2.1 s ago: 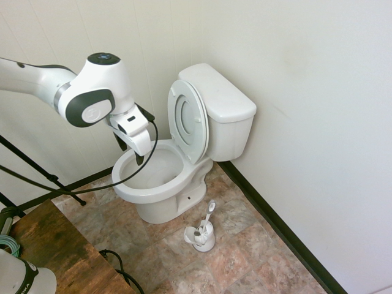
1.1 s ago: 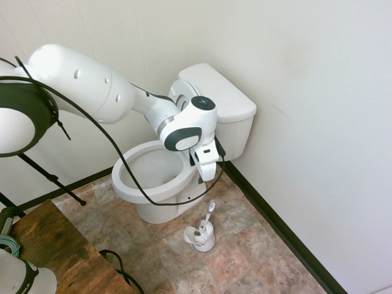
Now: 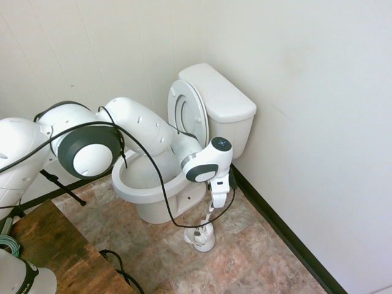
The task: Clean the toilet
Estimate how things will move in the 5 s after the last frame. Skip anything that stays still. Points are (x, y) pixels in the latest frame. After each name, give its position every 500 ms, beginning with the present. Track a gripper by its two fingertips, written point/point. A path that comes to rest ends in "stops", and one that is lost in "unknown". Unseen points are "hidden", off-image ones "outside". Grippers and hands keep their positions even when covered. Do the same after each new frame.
white toilet brush: (205, 223) (205, 223) (205, 223) (205, 223) (205, 223) (204, 224) (200, 225) (198, 214) (190, 186) (170, 163) (158, 157)
robot gripper: (208, 189)/(213, 205) (209, 197)/(212, 211) (210, 199)/(213, 213) (211, 200)/(214, 214) (211, 203)/(213, 212) (209, 208)/(211, 213) (201, 212)/(202, 216) (194, 202)/(195, 206) (182, 170)/(184, 176) (159, 142)/(162, 148) (147, 140)/(150, 145)

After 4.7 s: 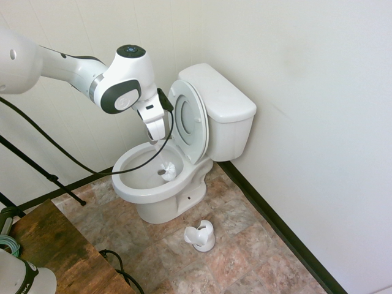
white toilet brush: (162, 156) (157, 157) (167, 159) (165, 153) (156, 157) (149, 167) (153, 172) (158, 164) (163, 155) (160, 150) (164, 147)
robot gripper: (151, 135)/(153, 140) (147, 142)/(149, 147) (157, 144)/(159, 149) (155, 138)/(158, 142) (146, 141)/(148, 146) (134, 154)/(137, 159) (137, 161)/(140, 166) (144, 152)/(147, 156) (152, 142)/(155, 146) (145, 134)/(148, 139) (149, 131)/(152, 137)

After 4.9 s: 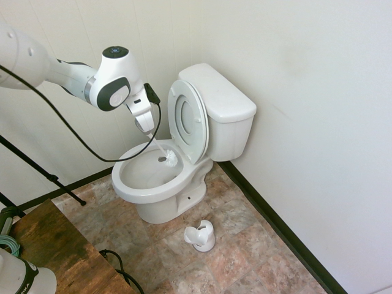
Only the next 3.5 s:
white toilet brush: (157, 144) (182, 155) (199, 183) (200, 209) (198, 218) (199, 218) (203, 219) (205, 222)
robot gripper: (141, 127)/(145, 133) (168, 141)/(171, 147) (189, 168)/(192, 174) (194, 192)/(196, 198) (195, 201)/(198, 207) (199, 201)/(201, 206) (206, 202)/(209, 207) (211, 204)/(213, 209)

